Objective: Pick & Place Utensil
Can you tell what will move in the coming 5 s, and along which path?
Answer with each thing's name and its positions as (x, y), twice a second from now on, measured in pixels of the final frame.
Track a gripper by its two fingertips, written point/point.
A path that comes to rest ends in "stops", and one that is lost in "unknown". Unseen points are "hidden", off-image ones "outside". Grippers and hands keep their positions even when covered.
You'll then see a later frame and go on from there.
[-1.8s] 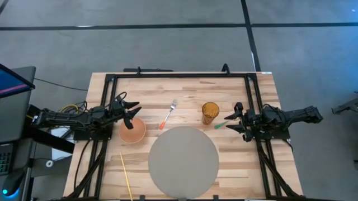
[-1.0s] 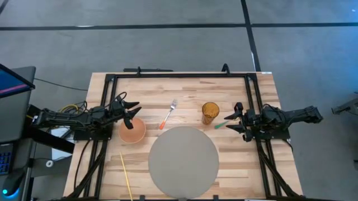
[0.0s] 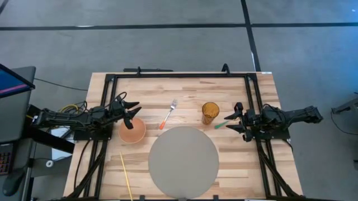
peach bowl: (132, 130) (132, 130) (132, 130) (132, 130) (132, 130) (132, 130) (132, 130) (132, 130) (132, 130) (132, 130) (139, 133)
robot's left gripper: (140, 103)/(141, 107) (140, 103)/(141, 107) (140, 103)/(141, 107) (139, 103)/(141, 107) (140, 104)/(142, 109) (142, 107)/(142, 112) (149, 108)/(150, 114) (139, 125)/(140, 129) (140, 134)/(142, 138) (142, 136)/(144, 140) (143, 137)/(143, 138)
robot's right gripper: (226, 126)/(224, 119) (226, 126)/(224, 119) (226, 126)/(224, 119) (226, 126)/(224, 119) (226, 126)/(224, 119) (228, 124)/(226, 118) (232, 118)/(230, 111) stops

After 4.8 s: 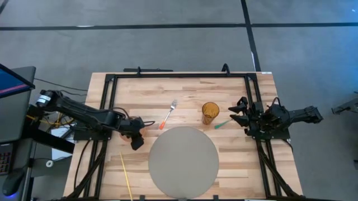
peach bowl: (133, 130) (150, 139) (167, 148) (176, 159) (180, 168) (181, 171) (179, 172) stops
robot's left gripper: (142, 137)/(143, 140) (149, 143)/(149, 143) (160, 156)/(160, 157) (171, 173)/(171, 174) (170, 178)/(169, 179) (175, 176)/(170, 182) (172, 159)/(168, 167) (160, 120)/(162, 126) (162, 114)/(166, 119) stops

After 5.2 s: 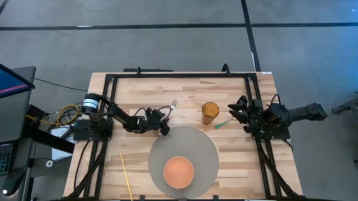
orange-handled fork: (168, 114) (167, 113) (168, 116) (168, 120) (165, 141) (166, 161) (170, 165) (171, 169) stops
robot's left gripper: (165, 115)/(168, 119) (165, 114)/(167, 116) (167, 117)/(167, 118) (164, 121)/(164, 121) (162, 138)/(162, 138) (164, 171)/(164, 171) (167, 164)/(167, 165) (169, 165)/(169, 167) (171, 162)/(170, 166) (162, 143)/(161, 147) (147, 126)/(147, 130)
robot's right gripper: (230, 111)/(228, 106) (213, 118)/(212, 113) (200, 121)/(201, 111) stops

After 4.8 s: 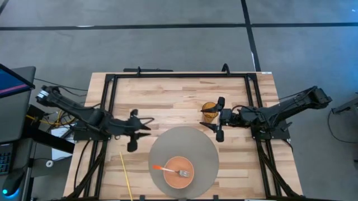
green-handled gold spoon: (228, 121) (228, 121) (228, 121) (228, 121) (228, 121) (228, 123) (229, 128) (223, 135) (203, 145) (179, 157) (173, 162)
robot's left gripper: (151, 130)/(151, 134) (146, 125)/(146, 129) (147, 120)/(147, 124) stops
robot's right gripper: (200, 122)/(201, 112) (202, 133)/(201, 122) (211, 142)/(212, 134) (224, 131)/(227, 124) (224, 126)/(228, 119) (225, 126)/(228, 119) (225, 128)/(226, 128) (221, 136)/(221, 136) (200, 146)/(201, 146) (175, 160)/(175, 160) (174, 164)/(174, 164)

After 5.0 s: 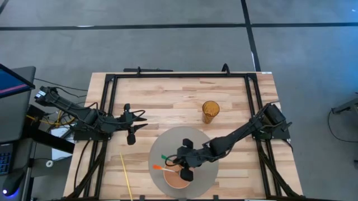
green-handled gold spoon: (173, 162) (175, 164) (174, 163) (175, 164) (173, 168) stops
robot's right gripper: (174, 164)/(174, 164) (175, 166)/(175, 166) (175, 165)/(175, 164) (174, 166)/(174, 165) (173, 166)/(173, 163) (172, 158)/(173, 153) (184, 140)/(184, 135) (204, 118)/(207, 114) (204, 117)/(207, 113) (205, 118)/(205, 117) (198, 129)/(198, 128)

